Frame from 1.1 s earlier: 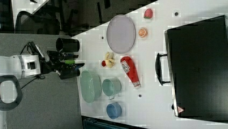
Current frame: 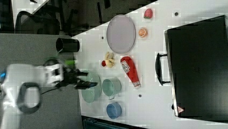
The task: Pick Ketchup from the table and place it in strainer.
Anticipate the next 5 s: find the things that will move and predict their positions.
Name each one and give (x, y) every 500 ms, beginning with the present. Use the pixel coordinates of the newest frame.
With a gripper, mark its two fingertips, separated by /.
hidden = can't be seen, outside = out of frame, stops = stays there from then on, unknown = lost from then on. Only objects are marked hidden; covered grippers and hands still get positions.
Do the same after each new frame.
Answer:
red ketchup bottle: (130, 71) (130, 71) (130, 71) (130, 71) (128, 71) (120, 72) (111, 73) (90, 76) (74, 80) (71, 87) (79, 86)
robot gripper: (88, 74)/(98, 84) (104, 70)/(110, 76) (119, 67)/(122, 68) (128, 69)/(131, 70) (132, 71)/(135, 72) (124, 72)/(126, 73) (114, 73)/(117, 74) (93, 77)/(96, 78) (78, 81)/(80, 82) (74, 88)/(76, 88) (81, 87)/(83, 88)

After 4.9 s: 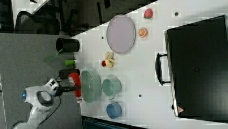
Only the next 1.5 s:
red ketchup bottle: (76, 86) (89, 86) stops
robot gripper: (79, 87)/(81, 88) (87, 88)/(89, 88) (79, 78)/(84, 82) (71, 68)/(78, 76)

